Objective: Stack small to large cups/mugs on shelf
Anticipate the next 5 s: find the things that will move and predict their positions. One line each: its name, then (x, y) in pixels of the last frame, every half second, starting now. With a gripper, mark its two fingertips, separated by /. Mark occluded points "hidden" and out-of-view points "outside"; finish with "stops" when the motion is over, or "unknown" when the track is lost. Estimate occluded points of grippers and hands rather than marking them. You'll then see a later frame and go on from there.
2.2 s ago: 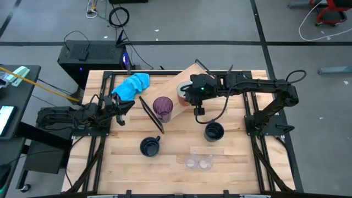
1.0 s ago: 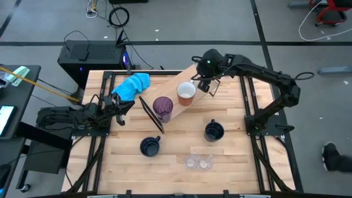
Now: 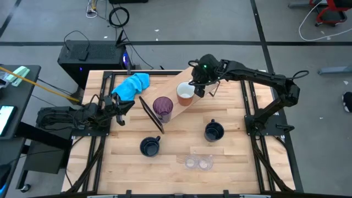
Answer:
white and orange mug: (185, 94) (184, 96) (184, 96) (183, 97) (182, 98) (180, 99) stops
robot's right gripper: (190, 86)/(191, 82) (187, 85)/(187, 81) (193, 87)/(194, 83) (188, 91)/(189, 88) (185, 94)/(186, 91) (184, 95)/(184, 92) (183, 96)/(184, 93) (184, 94)/(185, 91) (190, 104)/(190, 101) (187, 108)/(187, 105) (189, 109)/(189, 106)

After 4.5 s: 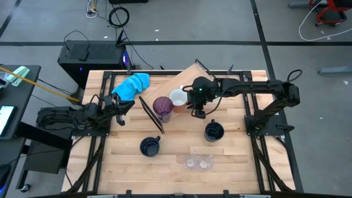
tall black mug: (214, 131) (214, 131) (214, 131) (214, 131) (214, 131) (214, 130) (213, 128) (211, 122) (206, 111) (201, 100) (196, 90)
robot's right gripper: (187, 108)/(187, 105) (189, 109)/(189, 106) (198, 125)/(198, 121) (207, 139)/(206, 132) (213, 142)/(213, 134) (214, 137)/(214, 132) (214, 135)/(214, 134) (212, 129)/(212, 129) (213, 123)/(213, 122) (208, 110)/(208, 109) (201, 95)/(201, 94)

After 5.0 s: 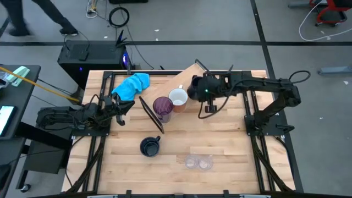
tall black mug: (196, 90) (197, 89) (197, 88) (195, 85) (194, 84) (194, 84) (194, 84) (191, 84) (189, 83) stops
robot's right gripper: (201, 95)/(201, 94) (198, 94)/(198, 93) (197, 95)/(197, 93) (195, 91)/(195, 88) (193, 90)/(194, 83) (205, 81)/(206, 75) (208, 83)/(210, 77) (200, 88)/(202, 83) (199, 92)/(200, 87) (195, 85)/(197, 80) (198, 83)/(200, 78)

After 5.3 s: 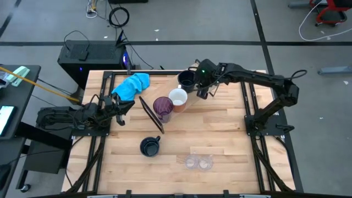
robot's right gripper: (196, 87)/(198, 82) (192, 86)/(194, 81) (193, 87)/(194, 82) (192, 92)/(194, 88) (185, 93)/(187, 89) (187, 94)/(190, 90) (188, 91)/(190, 88) (189, 90)/(191, 87) (188, 88)/(190, 86) (196, 91)/(197, 90) (188, 127)/(188, 125)

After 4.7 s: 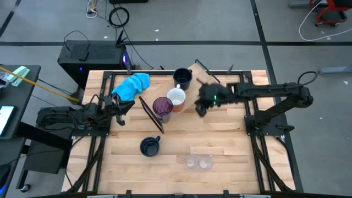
short dark blue mug: (150, 147) (150, 147) (150, 147) (150, 147) (150, 147) (153, 149) (157, 153) (162, 156) (161, 158) (160, 160) (160, 161)
robot's left gripper: (135, 102)/(135, 103) (135, 102)/(135, 103) (135, 104)/(135, 104) (136, 131)/(136, 132) (138, 140)/(137, 142) (141, 140)/(142, 143) (145, 142)/(148, 148) (157, 147)/(159, 153) (154, 151)/(154, 157) (153, 151)/(154, 155) (151, 154)/(151, 158)
robot's right gripper: (194, 104)/(195, 102) (187, 139)/(187, 137) (181, 149)/(181, 147) (179, 151)/(180, 149) (178, 147)/(178, 145) (181, 138)/(181, 136) (185, 147)/(184, 144) (190, 149)/(189, 147) (185, 155)/(185, 152) (180, 160)/(178, 153) (175, 158)/(173, 152)

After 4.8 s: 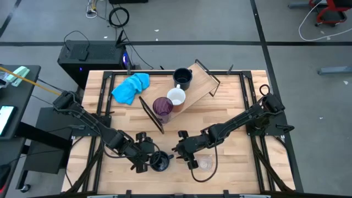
short dark blue mug: (159, 161) (160, 161) (160, 161) (166, 159) (172, 158) (172, 158) (173, 156) (174, 156) (177, 155) (182, 153) (190, 139)
robot's left gripper: (152, 152)/(152, 156) (143, 160)/(143, 164) (146, 167)/(147, 170) (159, 163)/(159, 166) (160, 162)/(160, 165) (161, 164)/(161, 166) (163, 160)/(164, 161) (164, 158)/(165, 160) (165, 158)/(166, 160) (162, 157)/(162, 159) (161, 157)/(161, 159)
robot's right gripper: (177, 158)/(175, 152) (174, 157)/(173, 151) (175, 156)/(173, 150) (182, 154)/(180, 148) (178, 156)/(176, 149) (175, 151)/(174, 144) (175, 150)/(174, 144) (177, 152)/(176, 146) (177, 150)/(176, 145) (178, 145)/(178, 144) (189, 133)/(189, 132)

